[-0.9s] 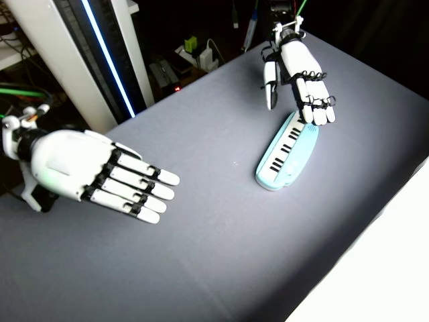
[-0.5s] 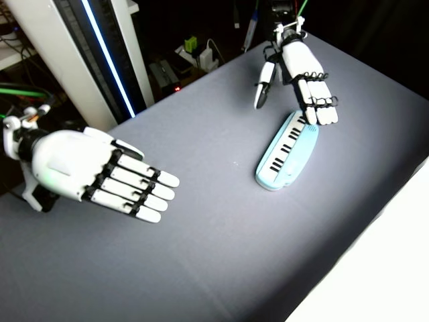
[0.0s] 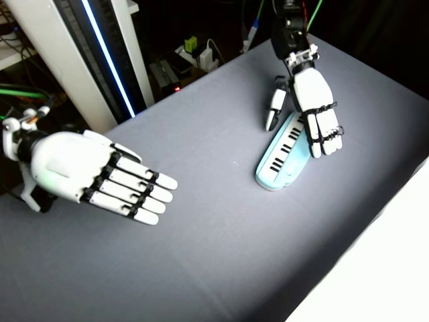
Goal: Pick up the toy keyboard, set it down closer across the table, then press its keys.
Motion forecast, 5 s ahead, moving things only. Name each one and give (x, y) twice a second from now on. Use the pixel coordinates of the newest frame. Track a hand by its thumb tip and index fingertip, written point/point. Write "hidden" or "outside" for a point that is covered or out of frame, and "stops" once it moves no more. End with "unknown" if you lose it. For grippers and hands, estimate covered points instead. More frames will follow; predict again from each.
light blue toy keyboard: (288, 150) (288, 150) (284, 147) (266, 149) (231, 165) (204, 187) (199, 192) stops
left white robot hand: (140, 161)/(176, 186) (139, 163)/(175, 187) (139, 164)/(175, 188) (140, 157)/(175, 181) (142, 141)/(177, 163) (142, 127)/(179, 147) (142, 129)/(180, 147) (161, 146)/(201, 169) (172, 153)/(209, 181) (165, 157)/(200, 189) (148, 149)/(185, 176)
right white robot hand: (269, 129)/(317, 157) (267, 137)/(316, 166) (265, 134)/(308, 163) (251, 135)/(286, 166) (222, 147)/(246, 184) (198, 166)/(213, 211) (209, 142)/(241, 185) (258, 113)/(302, 131) (274, 104)/(325, 111) (278, 103)/(331, 106) (278, 95)/(334, 95)

